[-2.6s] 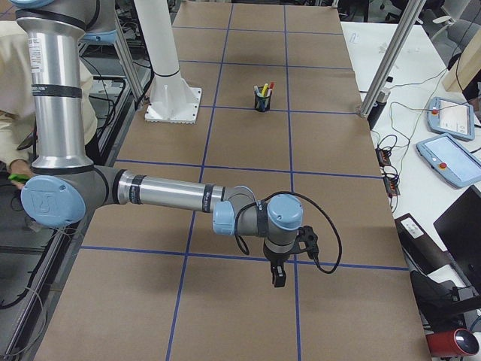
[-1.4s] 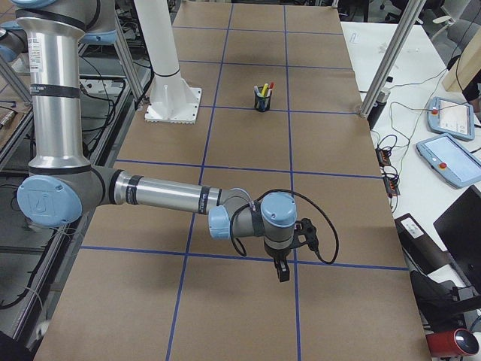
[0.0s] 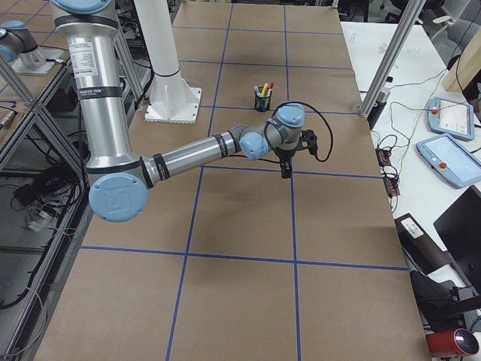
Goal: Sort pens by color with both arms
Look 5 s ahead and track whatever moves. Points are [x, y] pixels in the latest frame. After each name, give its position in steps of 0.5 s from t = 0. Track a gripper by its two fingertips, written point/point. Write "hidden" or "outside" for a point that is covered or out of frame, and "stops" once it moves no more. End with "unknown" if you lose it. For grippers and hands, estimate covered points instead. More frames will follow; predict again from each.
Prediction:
robot's right gripper: [280, 155]/[284, 175] [277, 127]/[280, 144] [269, 108]/[270, 123] [262, 95]/[262, 108] [256, 86]/[255, 98] [254, 80]/[254, 91] [255, 78]/[254, 88] [254, 82]/[253, 91] stops

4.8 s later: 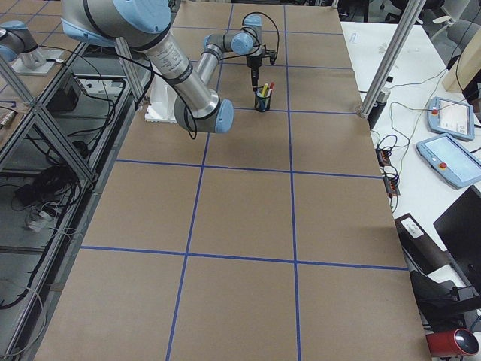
blue pen: [260, 98] [260, 98] [260, 98] [260, 98] [260, 98] [261, 98] [260, 95] [260, 92] [266, 91] [273, 89] [280, 88]
robot's right gripper: [256, 86]/[255, 92] [256, 84]/[255, 89] [256, 86]/[256, 90] [256, 87]/[255, 90] [255, 87]/[255, 90] [255, 88]/[255, 89] [255, 87]/[255, 89] [256, 83]/[256, 85] [255, 73]/[255, 75] [262, 65]/[262, 67] [274, 76]/[274, 78]

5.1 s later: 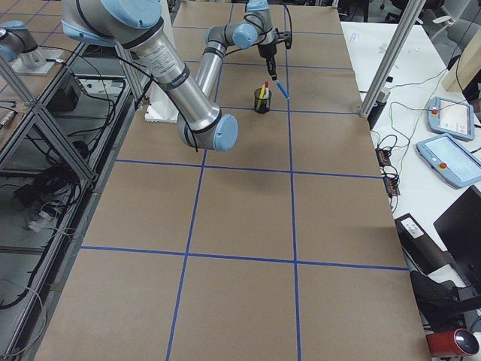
blue pen: [281, 88] [287, 98] [292, 106] [294, 111] [293, 112] stops
robot's left gripper: outside outside outside outside outside outside outside/[306, 0] [299, 13]/[302, 19] [283, 43]/[288, 49] [268, 66]/[273, 72] [266, 79]/[270, 84]
robot's right gripper: [275, 78]/[275, 81] [281, 92]/[281, 94] [284, 98]/[285, 101] [287, 104]/[287, 106] [287, 105]/[287, 108] [285, 101]/[287, 112] [279, 105]/[281, 117] [275, 114]/[278, 126] [272, 132]/[277, 145] [273, 147]/[280, 162] [272, 154]/[280, 169]

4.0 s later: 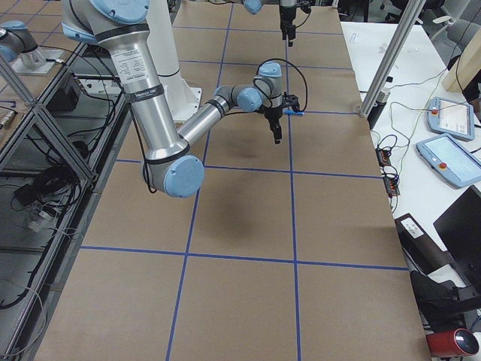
white marker with red cap: hidden hidden hidden [265, 94] [265, 93] [271, 90] [290, 82] [306, 78] [305, 90] [302, 96] [298, 99]
robot's left gripper: [283, 42]/[289, 48] [268, 65]/[273, 71] [266, 78]/[270, 83] [267, 84]/[268, 86] [266, 85]/[267, 86] [266, 78]/[267, 79] [280, 62]/[281, 63] [302, 65]/[303, 66] [302, 81]/[303, 81] [296, 87]/[297, 88] [295, 87]/[296, 88]
robot's right gripper: [273, 131]/[277, 144] [273, 147]/[280, 161] [272, 154]/[280, 169] stops

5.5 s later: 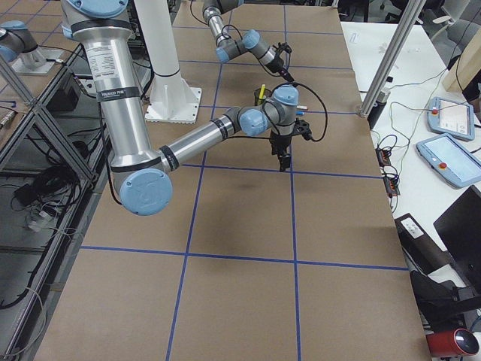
robot's left gripper: [293, 84]/[296, 87] [290, 63]/[293, 70] [286, 34]/[286, 42] [289, 17]/[286, 25] [293, 10]/[289, 18] stops
robot's right gripper: [274, 156]/[282, 171] [277, 144]/[283, 160] [280, 119]/[285, 135] [269, 99]/[271, 115] [260, 86]/[261, 102] [262, 87]/[263, 103] [263, 89]/[263, 102] stops

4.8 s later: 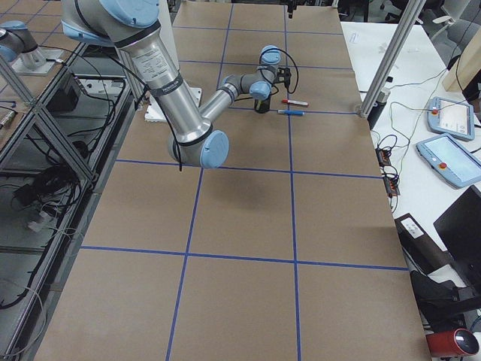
green pen: [264, 100] [264, 99] [264, 98] [266, 92] [270, 83] [280, 80] [290, 78] [296, 78] [297, 82] [297, 85] [298, 87]
robot's right gripper: [265, 92]/[265, 99] [265, 93]/[265, 98] [265, 93]/[265, 96] [266, 87]/[266, 90] [272, 76]/[272, 79] [281, 67]/[281, 70] [293, 70]/[293, 73] [294, 73]/[294, 76] [293, 77]/[293, 80] [294, 80]/[293, 82] [293, 81]/[292, 83]

